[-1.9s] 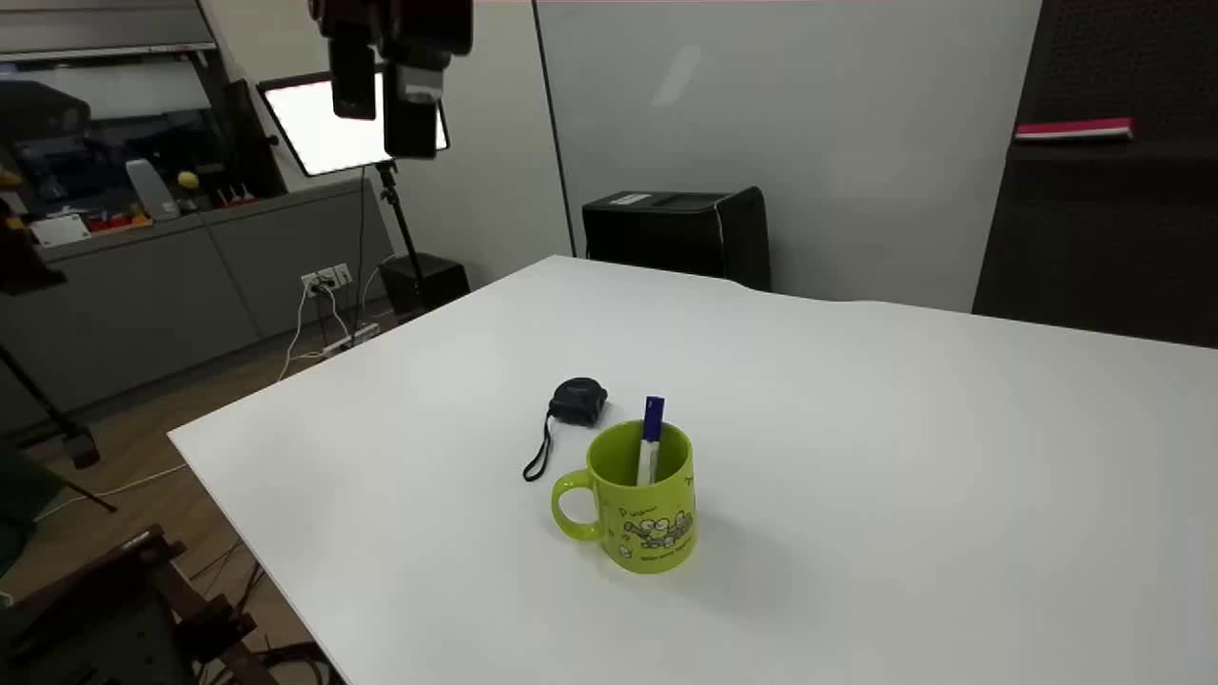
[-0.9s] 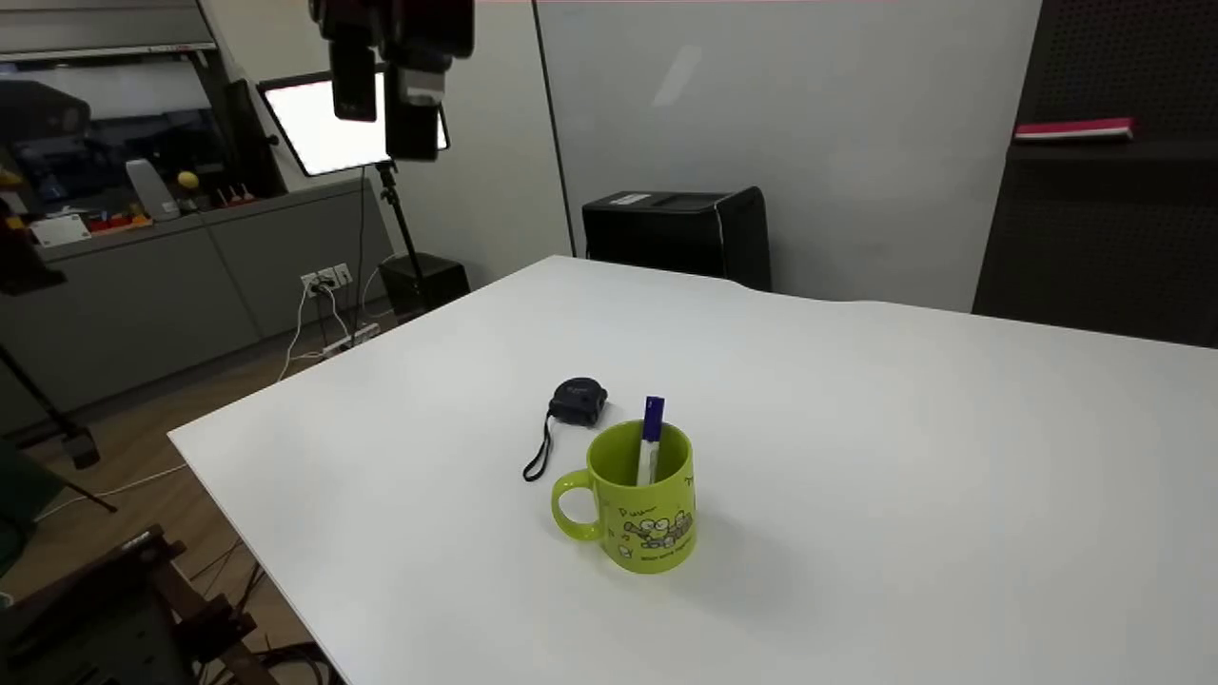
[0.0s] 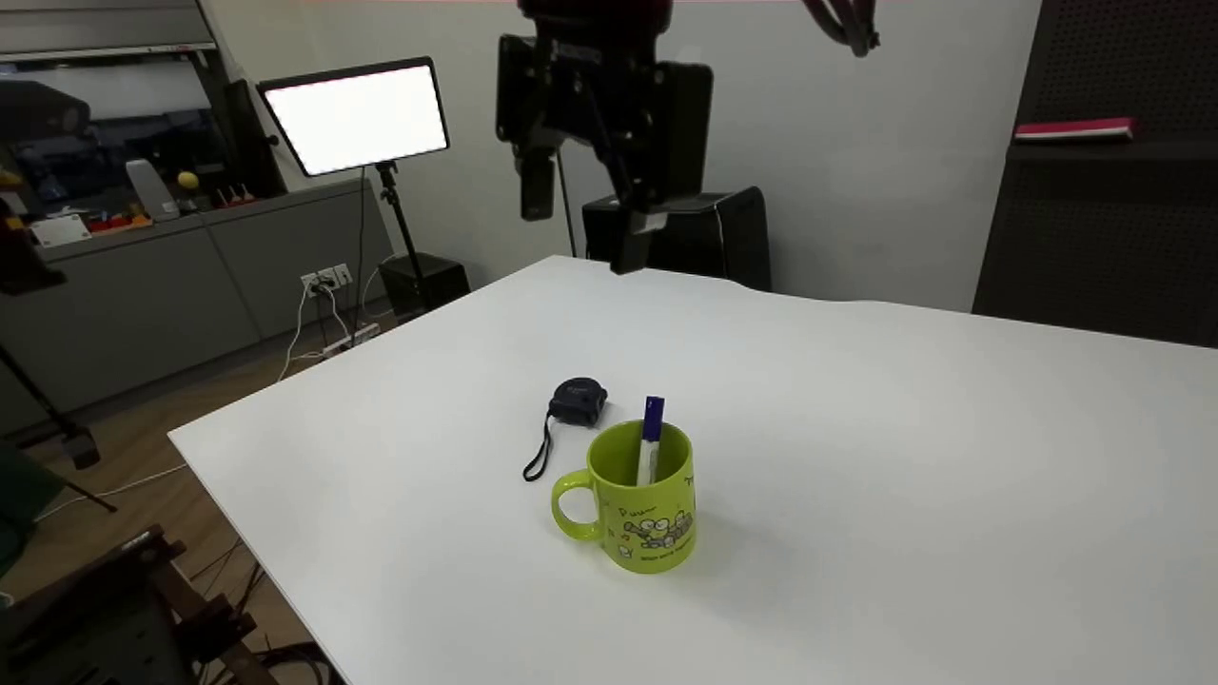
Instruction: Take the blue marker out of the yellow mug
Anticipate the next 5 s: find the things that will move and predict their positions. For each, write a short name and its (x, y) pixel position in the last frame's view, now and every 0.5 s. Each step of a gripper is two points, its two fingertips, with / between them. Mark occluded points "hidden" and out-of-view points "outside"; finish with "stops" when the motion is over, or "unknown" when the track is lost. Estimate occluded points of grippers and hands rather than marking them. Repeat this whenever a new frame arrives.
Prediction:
gripper: (627, 267)/(543, 220) (740, 268)/(650, 227) (731, 321)/(651, 276) (667, 339)/(599, 293) (659, 344)/(593, 298) (660, 351)/(594, 305) (681, 397)/(608, 352) (691, 429)/(615, 385) (699, 437)/(623, 394) (712, 443)/(634, 401) (709, 450)/(643, 415)

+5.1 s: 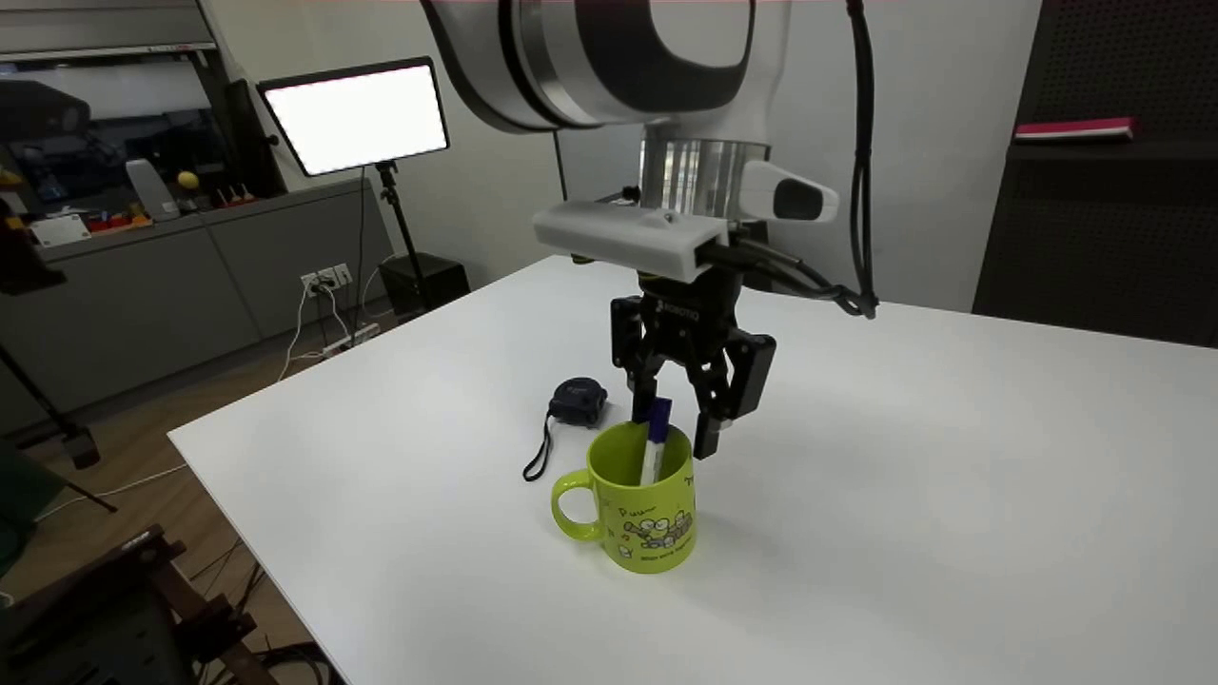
white marker with blue cap: (651, 466) (662, 472) (670, 468) (687, 441) (697, 393) (719, 352) (741, 332) (763, 345) (784, 358) (779, 360) (765, 358)
yellow-green cartoon mug: (638, 497) (645, 498) (651, 498) (657, 497) (660, 495) (664, 490) stops
gripper: (706, 451)/(646, 420) (689, 435)/(668, 425) (694, 434)/(679, 426) (722, 404)/(706, 396) (730, 342)/(715, 334) (752, 283)/(737, 277) (769, 303)/(754, 296) (798, 328)/(783, 321) (792, 347)/(778, 339) (803, 276)/(790, 271) (763, 336)/(751, 329)

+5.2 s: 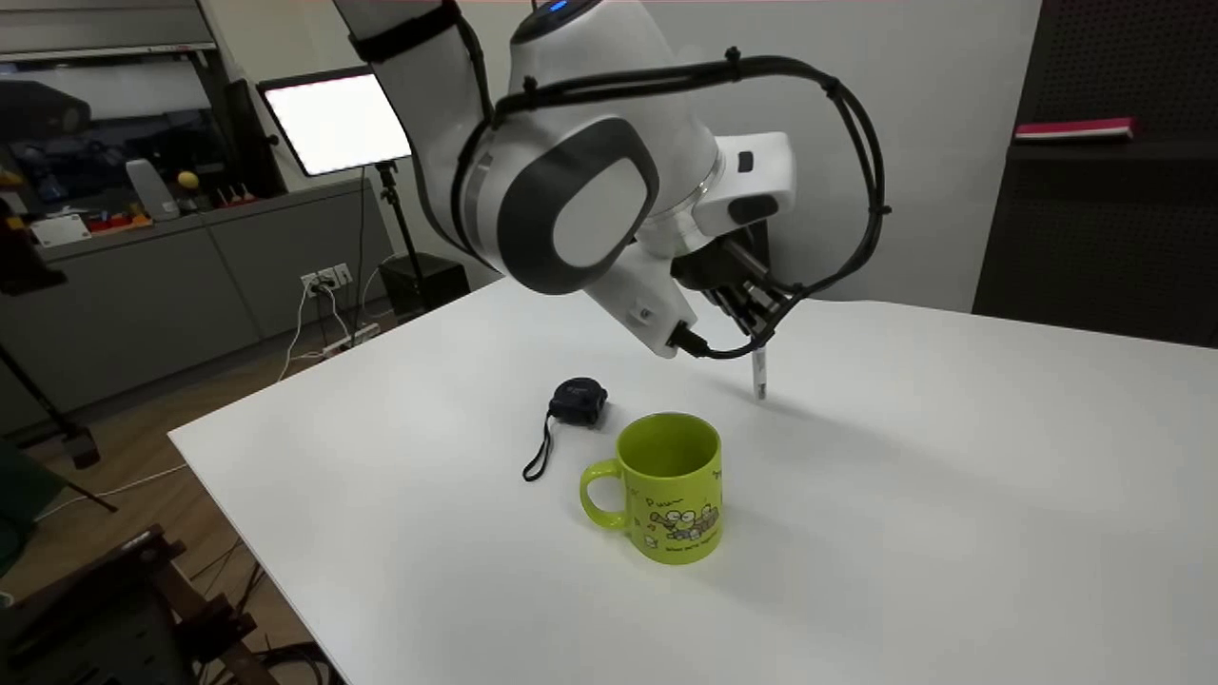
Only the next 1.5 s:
white marker with blue cap: (759, 358) (753, 378) (750, 422) (750, 443)
gripper: (765, 337)/(753, 329) (760, 378)/(741, 364) (776, 448)/(729, 408) (772, 433)/(716, 386)

